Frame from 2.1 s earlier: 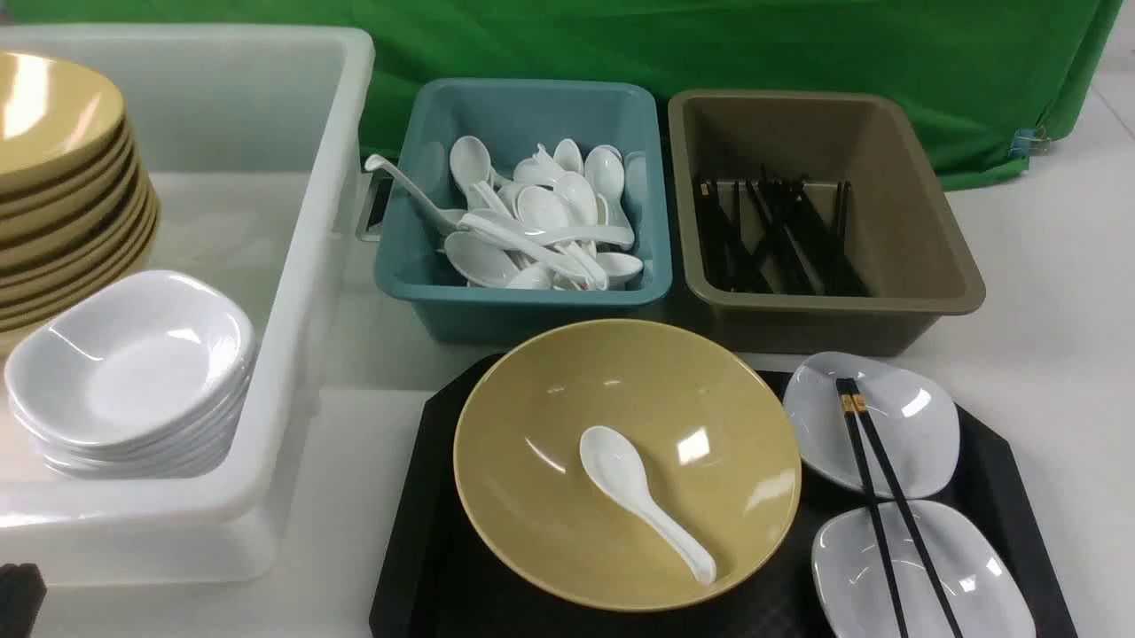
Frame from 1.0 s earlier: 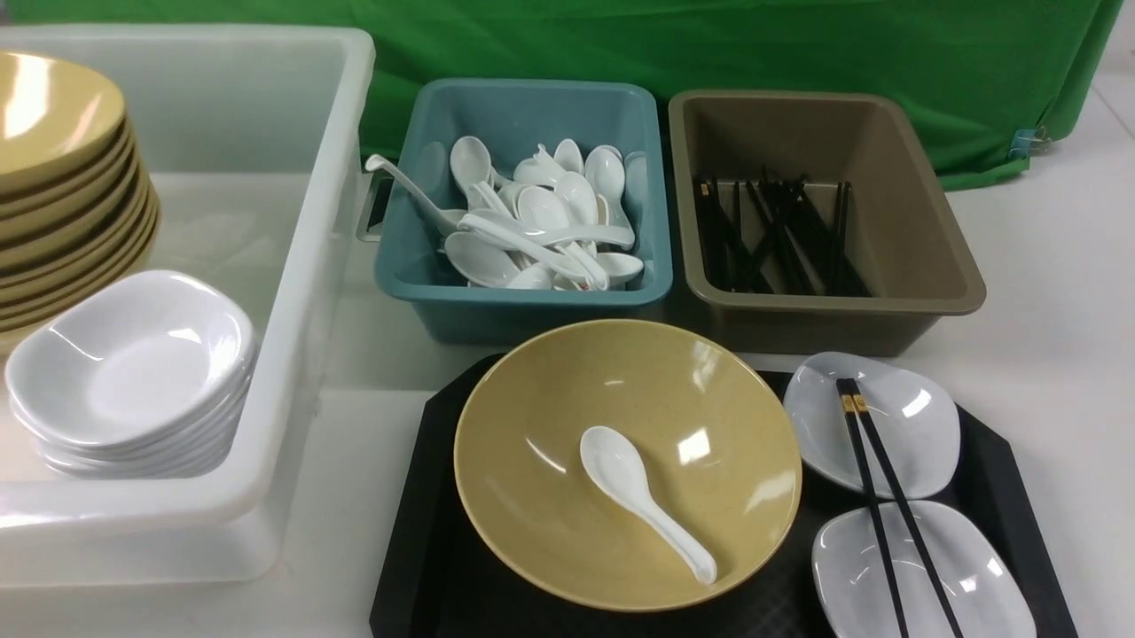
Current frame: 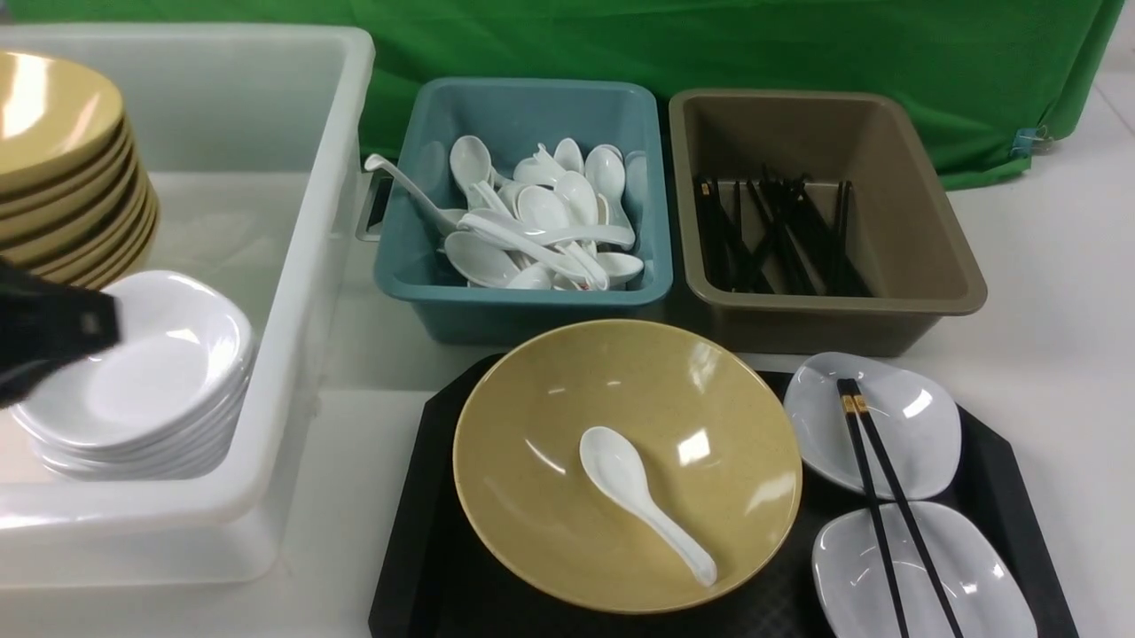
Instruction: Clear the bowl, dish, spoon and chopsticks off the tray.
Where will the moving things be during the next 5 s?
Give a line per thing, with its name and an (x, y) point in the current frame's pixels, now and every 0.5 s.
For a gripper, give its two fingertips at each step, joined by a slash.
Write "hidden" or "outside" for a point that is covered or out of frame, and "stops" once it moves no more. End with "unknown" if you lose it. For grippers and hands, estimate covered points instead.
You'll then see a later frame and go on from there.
black chopsticks: (890, 512) (890, 512) (890, 512) (918, 504) (964, 489) (1011, 475) (933, 145) (857, 157) (794, 234) stops
robot's left gripper: (68, 319)/(71, 318) (459, 367)/(459, 367) (683, 382)/(683, 382) (686, 378)/(687, 378) (688, 364)/(689, 364) (701, 324)/(701, 324) (709, 71)/(710, 72) (700, 128)/(701, 128) (623, 348)/(625, 349) (627, 499)/(650, 497) (636, 542)/(708, 526)
robot's right gripper: outside (1058, 385)/(1058, 385) (870, 381)/(927, 388) (835, 424)/(884, 429) (857, 437)/(863, 437) (885, 348)/(891, 348) outside/(894, 1) (861, 29)/(866, 30) (822, 156)/(839, 157) (901, 215)/(902, 214) (989, 274)/(990, 273)

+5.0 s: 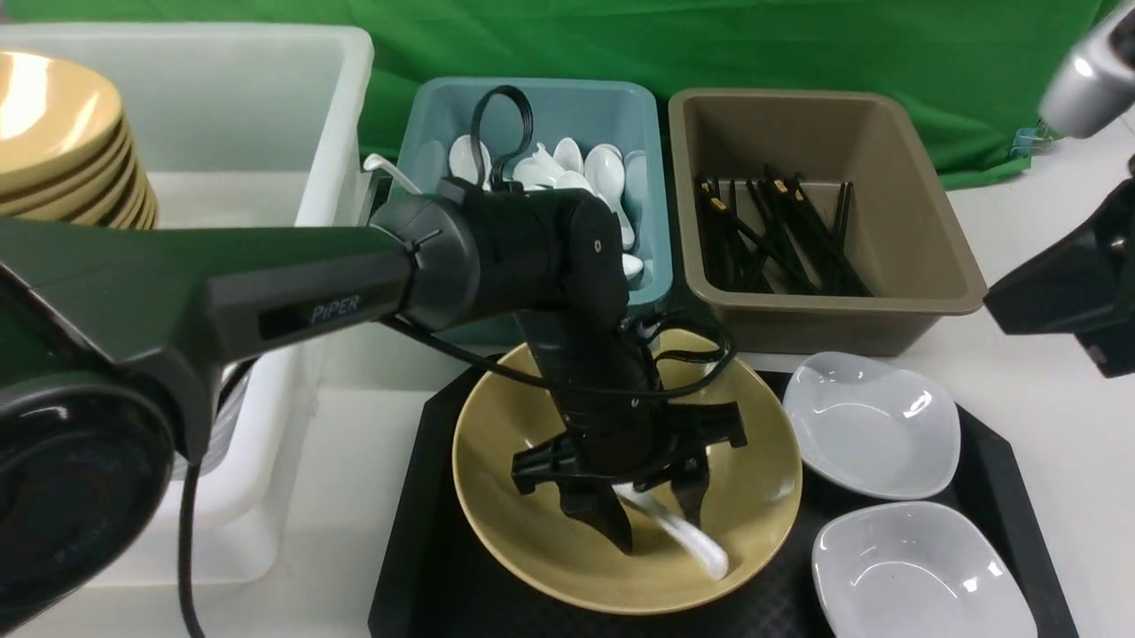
white soup spoon: (649, 505) (621, 325) (554, 203) (541, 214) stops
large tan bowl: (628, 464) (628, 464) (628, 464) (628, 464) (628, 464) (626, 453) (623, 436) (463, 112) (31, 31) (21, 74) (15, 93)
robot's left gripper: (639, 550)/(702, 534) (644, 376)/(648, 376) (573, 138)/(578, 137) (492, 200)/(544, 197) (539, 373)/(548, 375) (478, 386)/(554, 414) (524, 404)/(532, 406) (327, 80)/(331, 77) outside outside outside
robot's right gripper: (994, 268)/(995, 267) (999, 266)/(1001, 264) (985, 108)/(987, 107) (982, 62)/(985, 61) (937, 211)/(939, 210) (930, 223)/(932, 222) (922, 212)/(924, 211) outside outside outside outside

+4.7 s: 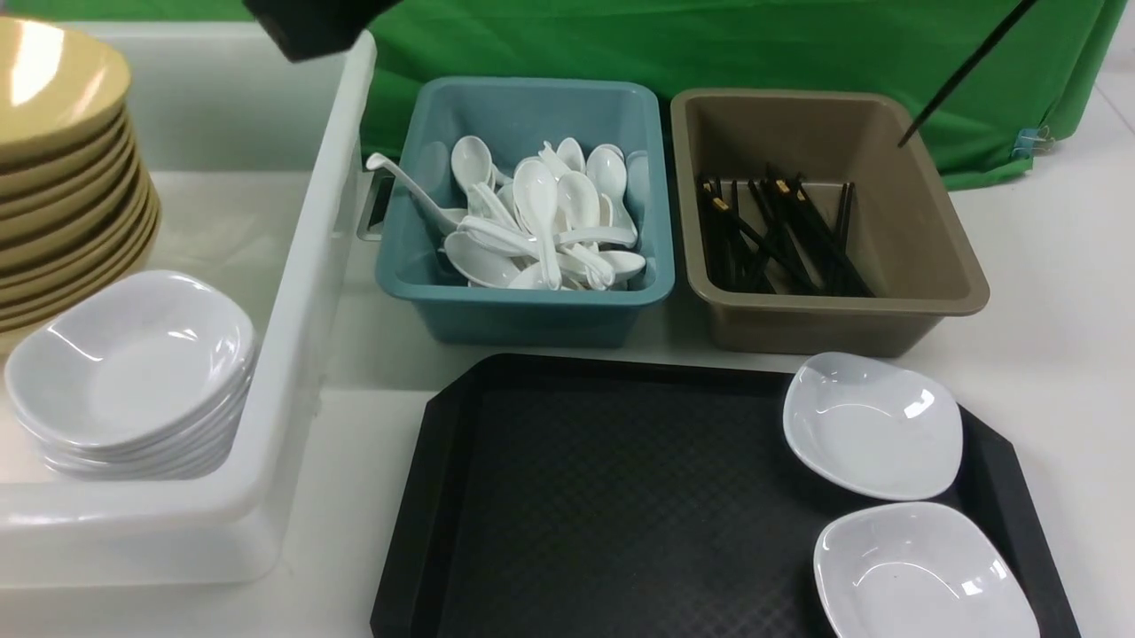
small white dish: (922, 581) (922, 581) (922, 581) (920, 580) (912, 573) (863, 571) (676, 398) (380, 273) (119, 260) (140, 333) (133, 344)
robot's left gripper: outside outside (656, 333)/(666, 336) (611, 368)/(616, 370) (529, 450)/(533, 453) (521, 444)/(525, 448) (360, 368)/(366, 370) outside outside outside (66, 258)/(72, 257)
robot's right gripper: outside outside outside (853, 590)/(876, 569) (774, 629)/(849, 587) (797, 615)/(817, 604) (640, 433)/(645, 430) (199, 157)/(205, 153) (42, 301)/(47, 296) outside/(31, 289) (390, 81)/(394, 78)

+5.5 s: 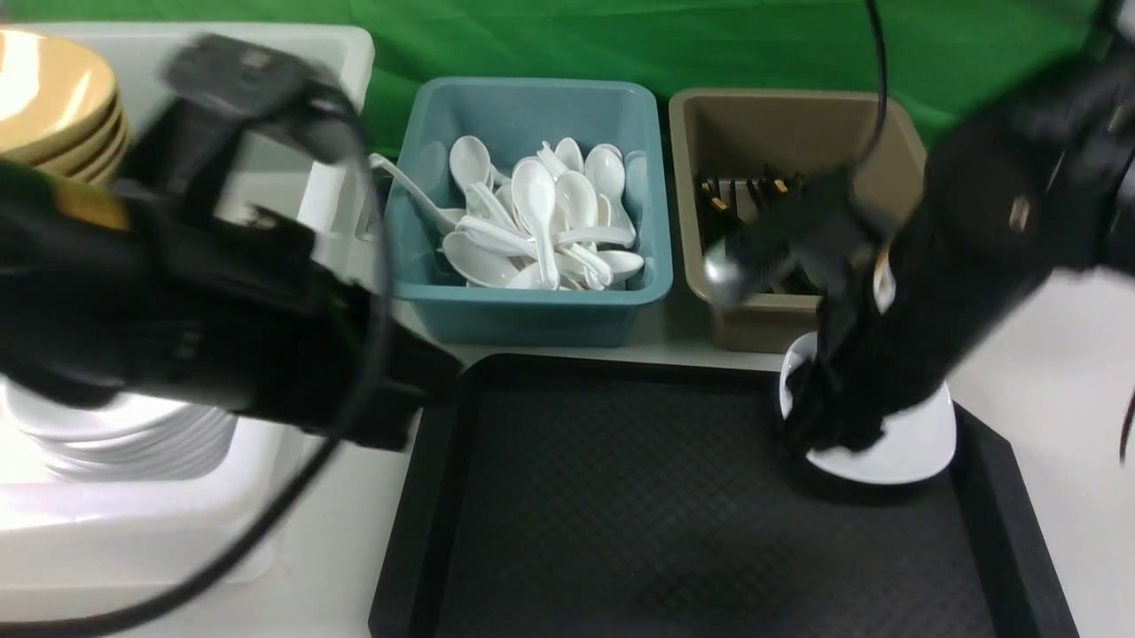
small white dish: (867, 406) (858, 407) (835, 433) (731, 391) (371, 264) (152, 271) (123, 355) stops
robot's left gripper: (425, 373)/(430, 375) (513, 411)/(518, 414) (496, 405)/(501, 407) (400, 374)/(405, 375) outside outside outside outside (84, 354)/(91, 357) (90, 459)/(96, 461) (98, 460)/(103, 463)
robot's right gripper: (785, 409)/(822, 384) (755, 459)/(815, 430) (778, 463)/(791, 455) (715, 385)/(720, 382) (358, 179)/(363, 175) (21, 253)/(26, 248) (6, 351)/(56, 285) (320, 112)/(329, 103) outside outside outside

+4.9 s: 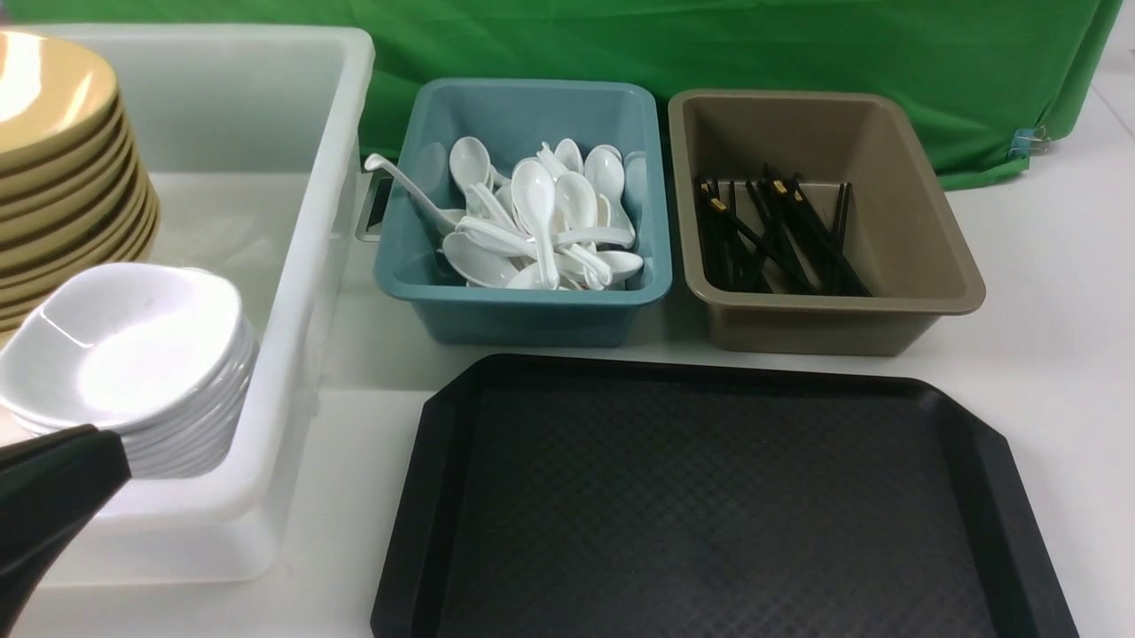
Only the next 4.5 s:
robot's left gripper: (97, 460)/(103, 463) (80, 449)/(87, 451) (37, 592)/(43, 593) (32, 590)/(39, 590) stops

